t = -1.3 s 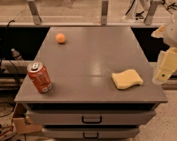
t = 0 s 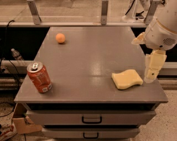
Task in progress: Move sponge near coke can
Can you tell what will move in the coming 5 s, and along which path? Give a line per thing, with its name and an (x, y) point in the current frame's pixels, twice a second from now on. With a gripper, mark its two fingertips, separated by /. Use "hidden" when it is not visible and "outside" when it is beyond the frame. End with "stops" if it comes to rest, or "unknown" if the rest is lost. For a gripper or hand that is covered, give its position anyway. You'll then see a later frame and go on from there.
yellow sponge: (127, 79) (127, 79) (127, 79) (127, 79) (127, 79) (127, 79) (125, 79) (119, 73) (108, 70) (99, 69) (93, 69)
robot gripper: (149, 81)/(132, 42) (147, 83)/(129, 48) (145, 86)/(126, 53) (145, 90)/(125, 56) (144, 94)/(124, 60) (138, 90)/(125, 68) (133, 86)/(125, 71) (127, 79)/(120, 65) (116, 76)/(110, 62) (106, 75)/(102, 61) (101, 75)/(96, 61)

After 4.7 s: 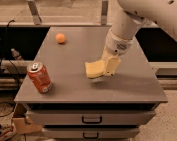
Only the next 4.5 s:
yellow sponge: (98, 69) (90, 70) (79, 72) (74, 72) (68, 72) (64, 72) (64, 73) (64, 73) (69, 79) (69, 79)
robot gripper: (106, 75)/(101, 61) (98, 76)/(93, 62) (89, 77)/(83, 63) (84, 77)/(78, 63) (78, 77)/(73, 63) (74, 77)/(69, 63) (74, 78)/(69, 63) (74, 79)/(68, 64) (78, 86)/(66, 51) (78, 87)/(66, 51)

